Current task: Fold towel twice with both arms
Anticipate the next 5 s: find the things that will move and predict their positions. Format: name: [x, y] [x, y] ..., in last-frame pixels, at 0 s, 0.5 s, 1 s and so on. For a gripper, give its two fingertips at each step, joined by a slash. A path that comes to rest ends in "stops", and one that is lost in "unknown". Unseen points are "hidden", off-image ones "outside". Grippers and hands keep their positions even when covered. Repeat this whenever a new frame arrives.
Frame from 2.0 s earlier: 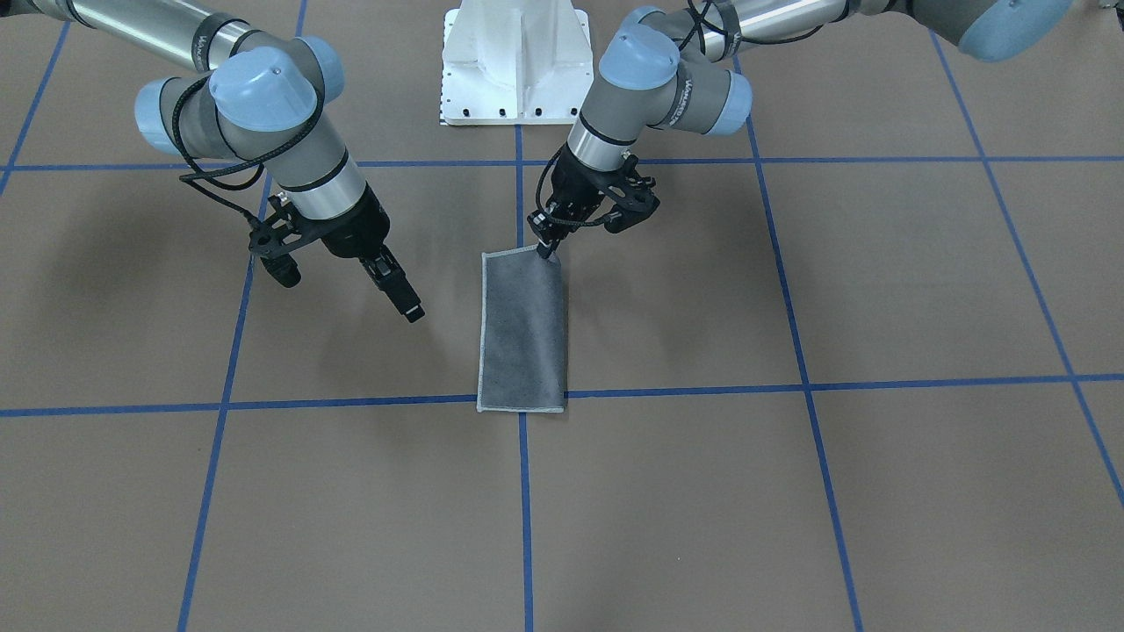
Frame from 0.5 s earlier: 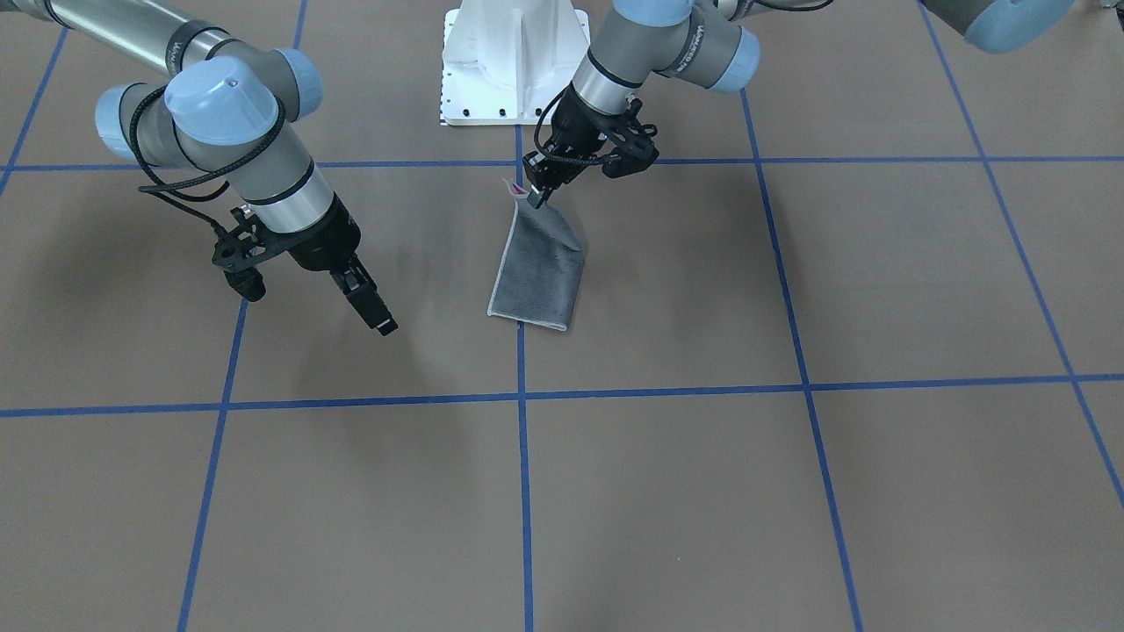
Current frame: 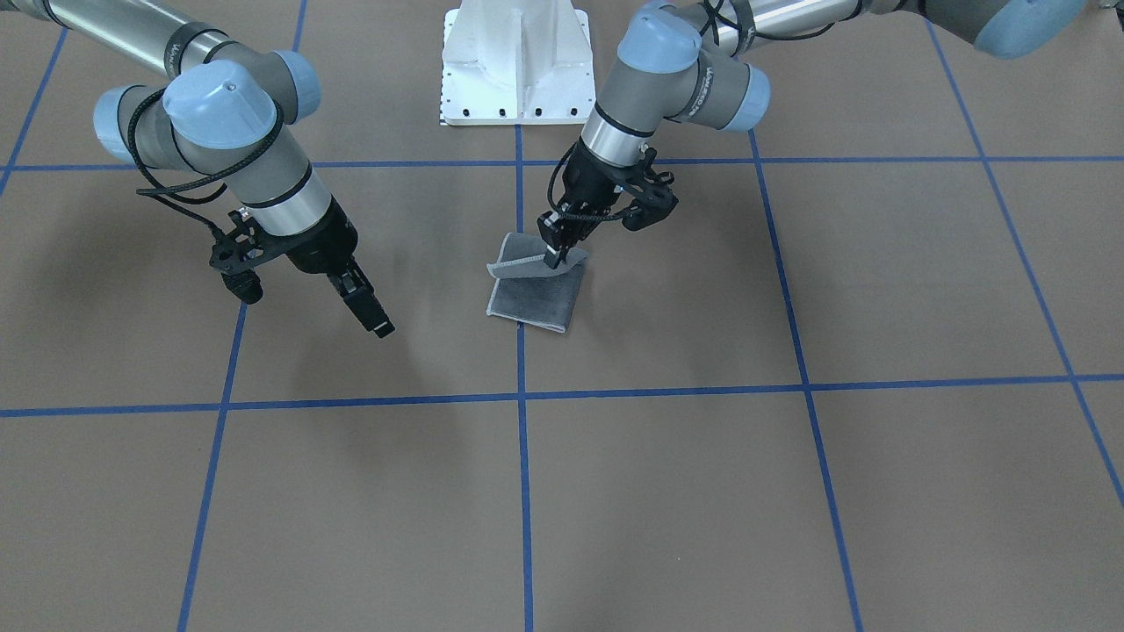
robot's left gripper: [551, 270]/[550, 271] [549, 329]/[548, 329] [558, 349]/[526, 367] [571, 353]/[533, 376] [632, 338]/[601, 363] [672, 324]/[644, 349] stops
robot's right gripper: [386, 332]/[363, 291] [386, 334]/[362, 292] [393, 333]/[369, 291] [425, 335]/[399, 295] [494, 336]/[461, 305] [530, 307]/[478, 301] [536, 307]/[483, 315] [534, 313]/[495, 322] [530, 318]/[492, 327] [529, 326]/[493, 334] [524, 332]/[490, 340]

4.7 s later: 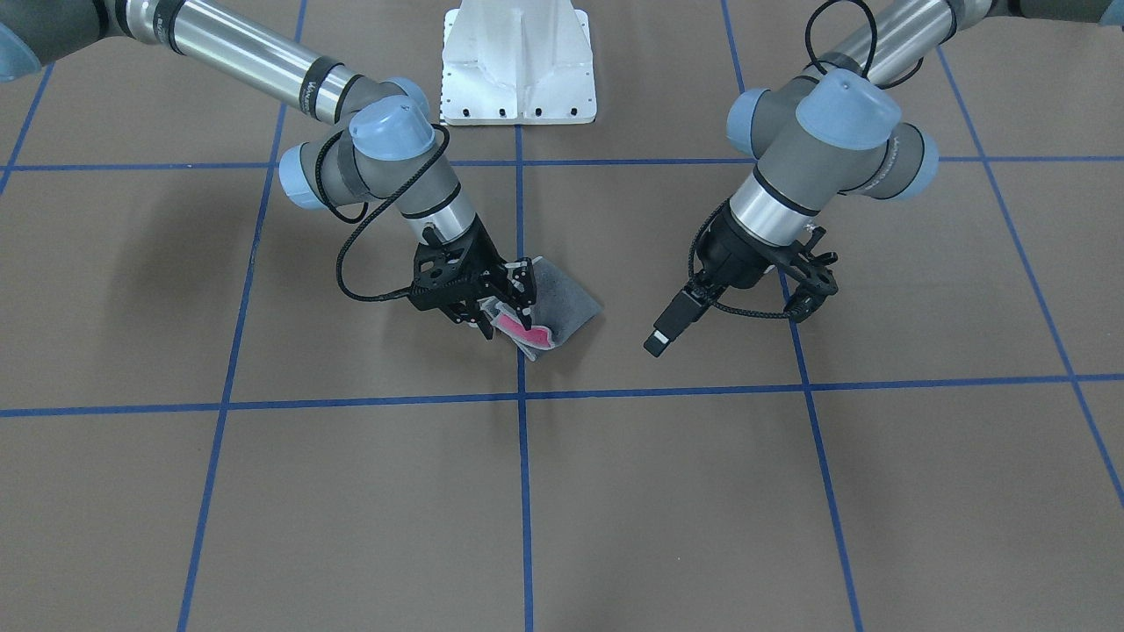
robot's right gripper: [528, 328]/[492, 336] [523, 336]/[489, 343] [519, 340]/[488, 346] [512, 339]/[494, 343] [503, 339]/[495, 340] [516, 330]/[487, 337] [519, 327]/[487, 334] [515, 327]/[492, 332] [506, 326]/[505, 326] [501, 313]/[500, 313] [496, 307]/[495, 308]

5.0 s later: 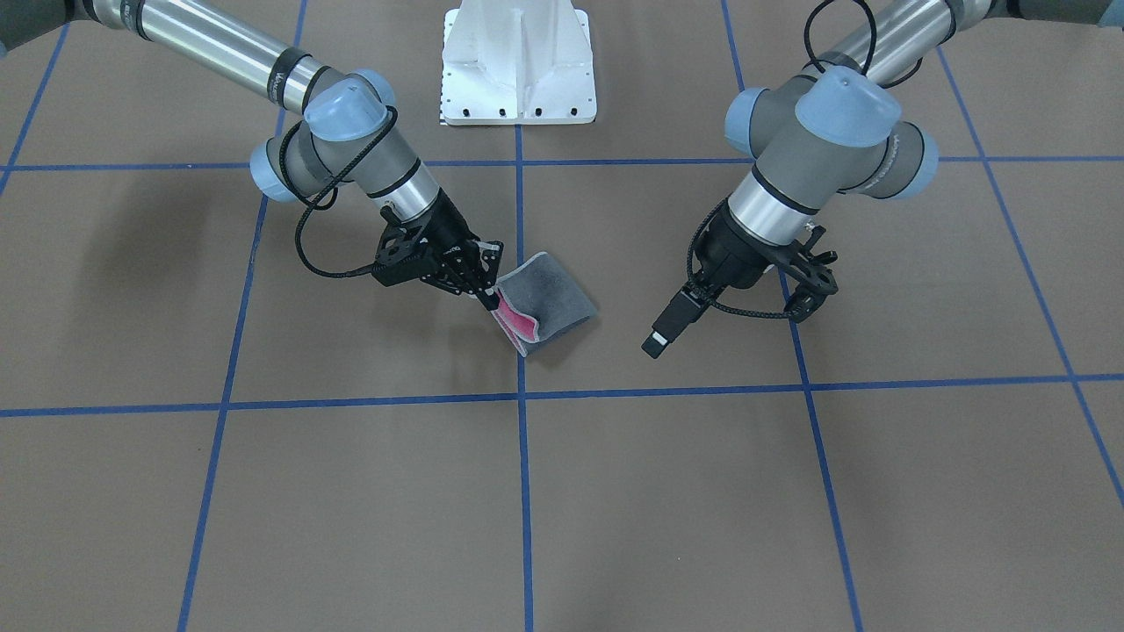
grey towel with pink inner side: [543, 304] [536, 301] [530, 298] [525, 298] stops
robot's right gripper: [496, 307]/[495, 308] [491, 304]/[490, 304] [481, 300]/[480, 300] [468, 289]/[464, 290] [483, 268]/[457, 275] [505, 249]/[466, 257] [501, 260]/[471, 264] [497, 269]/[469, 271] [498, 270]/[474, 272] [489, 273]/[484, 273] [488, 271]/[487, 271]

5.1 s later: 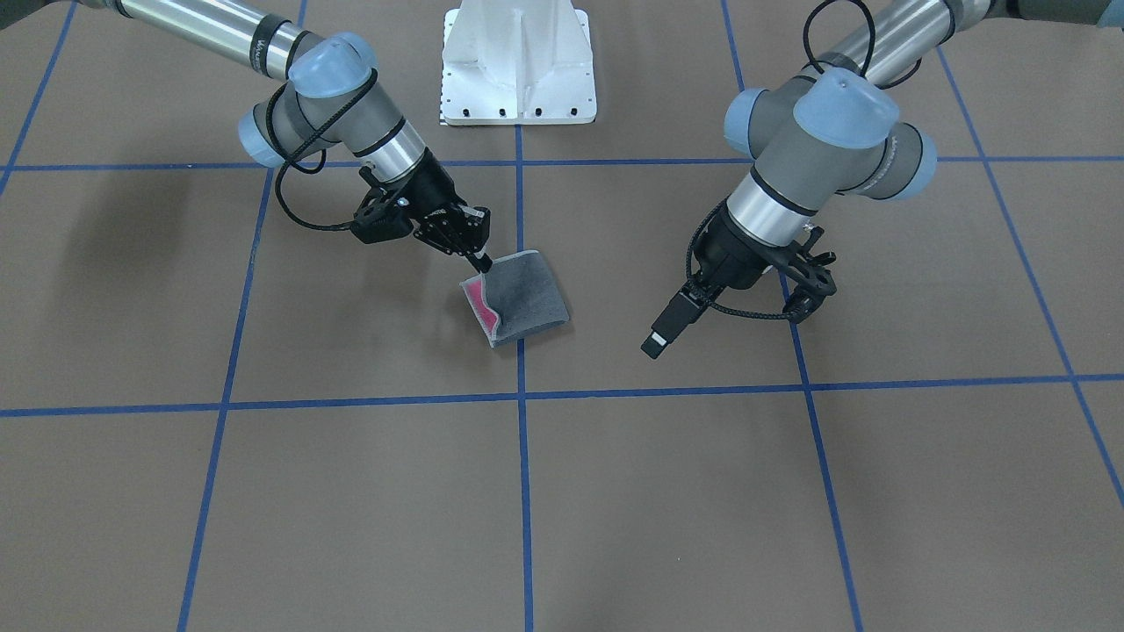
robot's left gripper: [675, 327]/[648, 353] [674, 327]/[647, 352] [674, 326]/[647, 351] [672, 326]/[645, 351] [670, 326]/[643, 352] [674, 325]/[646, 350] [753, 320]/[727, 347] [925, 294]/[888, 300] [1105, 278]/[1039, 269] outside/[1113, 234] outside
robot's right gripper: [488, 270]/[487, 271] [476, 280]/[475, 280] [471, 274]/[470, 274] [469, 274]/[469, 274] [470, 274]/[458, 275] [450, 276]/[424, 277] [339, 317]/[293, 316] [146, 353]/[79, 360] outside outside outside

